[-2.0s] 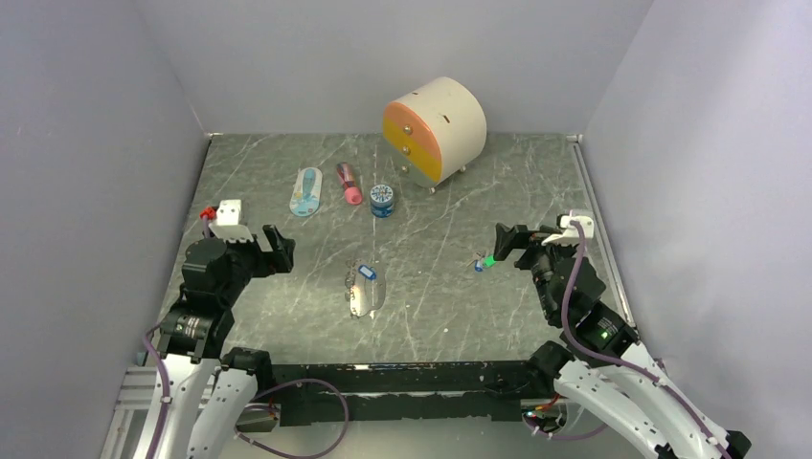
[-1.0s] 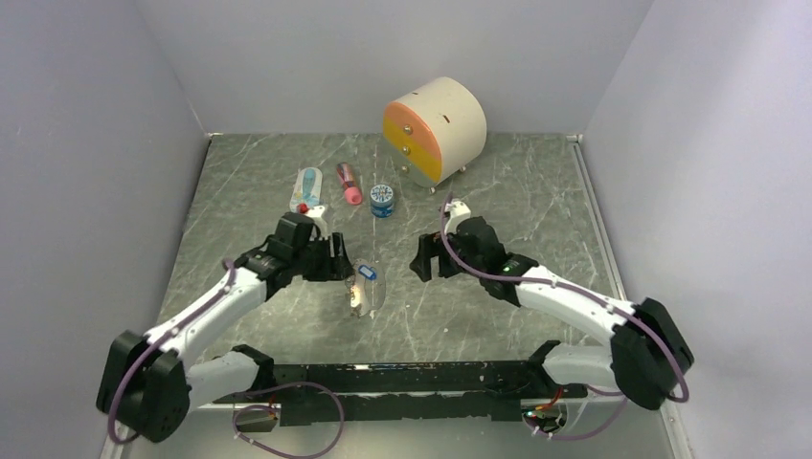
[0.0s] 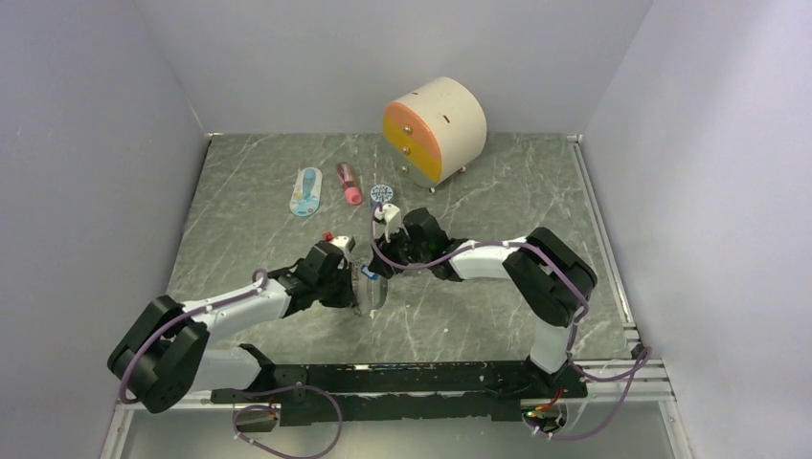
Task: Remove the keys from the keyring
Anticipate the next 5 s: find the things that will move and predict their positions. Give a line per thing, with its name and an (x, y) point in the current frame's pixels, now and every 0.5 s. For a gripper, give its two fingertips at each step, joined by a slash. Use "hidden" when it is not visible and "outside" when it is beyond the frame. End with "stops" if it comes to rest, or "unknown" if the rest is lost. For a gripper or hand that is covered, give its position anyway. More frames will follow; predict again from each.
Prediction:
large metal keyring: (368, 290) (369, 289) (369, 289) (371, 290) (380, 287) (382, 274) (385, 295) (387, 299) (386, 297) stops
key with blue tag: (368, 271) (366, 271) (362, 270) (367, 264) (382, 268) (384, 259) (396, 284) (395, 281) stops
robot's left gripper: (354, 299)/(354, 299) (353, 302)/(353, 302) (352, 303)/(352, 303) (346, 289)/(353, 289) (354, 268)/(365, 271) (356, 249)/(368, 254) (365, 264)/(376, 272) (375, 267)/(385, 275) (384, 269)/(393, 278) (390, 275)/(395, 280) (393, 281)/(393, 281)
robot's right gripper: (368, 269)/(378, 258) (357, 267)/(361, 260) (358, 260)/(359, 260) (363, 253)/(363, 253) (380, 258)/(380, 258) (384, 244)/(384, 244) (392, 275)/(392, 274) (395, 270)/(395, 270) stops

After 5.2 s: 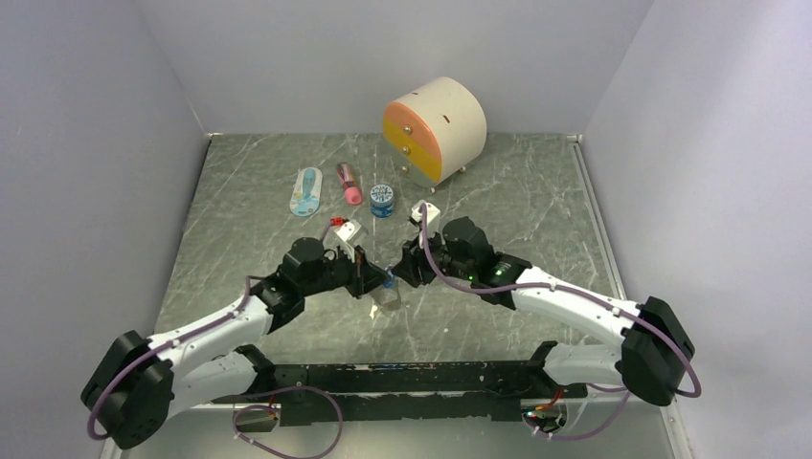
large metal keyring: (384, 290) (381, 282) (386, 294) (396, 304) (400, 297) (399, 297) (399, 298) (394, 298) (393, 298) (391, 298) (387, 300)
robot's right gripper: (393, 269)/(402, 259) (399, 278)/(414, 261) (403, 286)/(418, 262) (399, 288)/(413, 262) (397, 284)/(409, 263) (394, 285)/(401, 265) (386, 285)/(389, 265) (385, 287)/(386, 272) (385, 285)/(386, 275) (386, 283)/(386, 280) (391, 284)/(391, 276)

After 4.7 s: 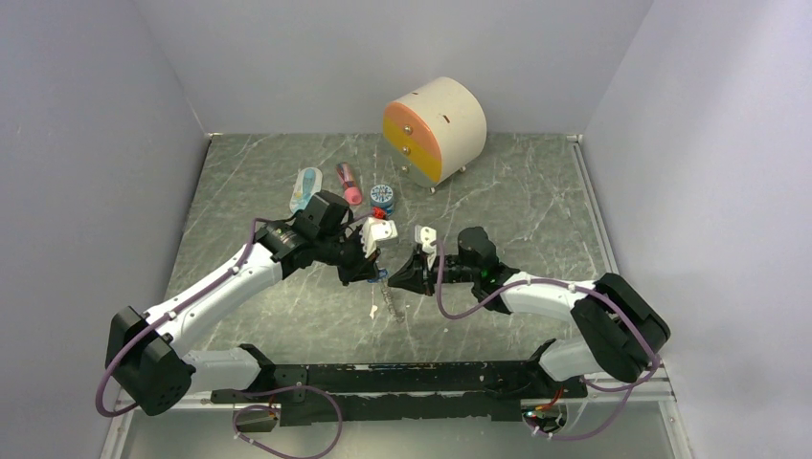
large metal keyring: (390, 299) (386, 301) (387, 301) (384, 302) (387, 298) (387, 291) (388, 289) (392, 289) (398, 290) (390, 286) (385, 283)
robot's right gripper: (388, 283)/(388, 281) (390, 283)/(390, 275) (387, 282)/(386, 274) (387, 281)/(387, 280) (390, 274)/(390, 274) (393, 269)/(393, 269) (394, 269)/(394, 268) stops

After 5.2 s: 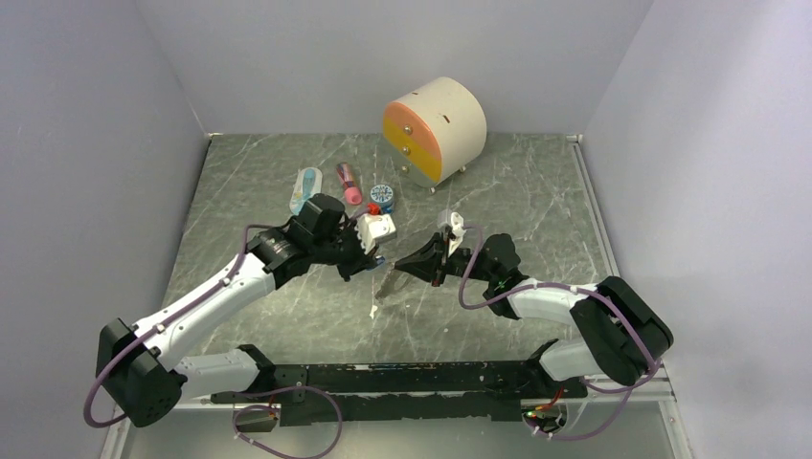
robot's right gripper: (395, 264)/(395, 264) (394, 265)/(394, 264) (390, 275)/(390, 274) (392, 279)/(393, 275) (392, 270)/(400, 243) (394, 271)/(393, 249) (391, 277)/(387, 261) (386, 280)/(382, 269) (384, 278)/(384, 277) (387, 268)/(387, 268) (390, 258)/(390, 258)

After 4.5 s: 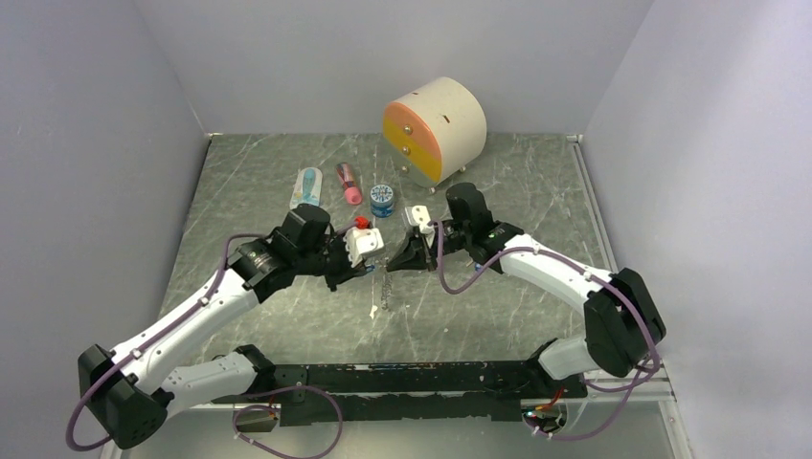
large metal keyring: (384, 287) (390, 282) (396, 278) (394, 278) (390, 282) (386, 287) (381, 294) (375, 297) (370, 296) (372, 301) (384, 279)
key with blue tag: (372, 268) (376, 268) (380, 268) (381, 269) (380, 270) (378, 272) (375, 274) (369, 277) (371, 277) (378, 285) hidden
robot's left gripper: (365, 271)/(365, 271) (372, 272)/(372, 272) (378, 271)/(378, 271) (381, 269)/(381, 269) (382, 275)/(382, 275) (380, 274)/(380, 274) (375, 274)/(375, 274) (371, 277)/(371, 277) (376, 272)/(376, 273) (398, 278)/(398, 280) (415, 278)/(416, 285)
robot's right gripper: (387, 268)/(387, 268) (390, 258)/(390, 258) (394, 254)/(394, 253) (396, 251)/(396, 251) (396, 259)/(396, 259) (389, 265)/(389, 265) (381, 273)/(381, 273) (373, 277)/(373, 277) (370, 277)/(370, 276) (372, 277)/(372, 277) (374, 252)/(374, 252)

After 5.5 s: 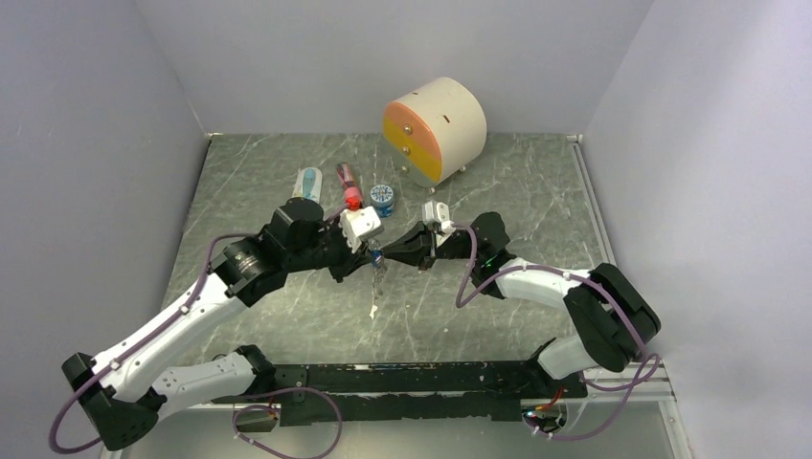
key with blue tag: (376, 256) (376, 263) (377, 270) (379, 268) (385, 272) (387, 276) (385, 270) (373, 257) (370, 253) stops
robot's left gripper: (371, 253)/(373, 257) (358, 252)/(360, 257) (370, 263)/(372, 269) (374, 262)/(376, 267) (376, 264)/(376, 267) (377, 270)/(377, 270) (373, 264)/(373, 264) (365, 253)/(365, 253) stops
robot's right gripper: (377, 253)/(377, 252) (378, 261)/(378, 260) (379, 262)/(379, 262) (378, 263)/(378, 262) (377, 265)/(376, 265) (377, 270)/(377, 270) (379, 258)/(379, 244) (377, 271)/(381, 255) (362, 268)/(369, 252) (358, 260)/(366, 246) (367, 246)/(367, 246)

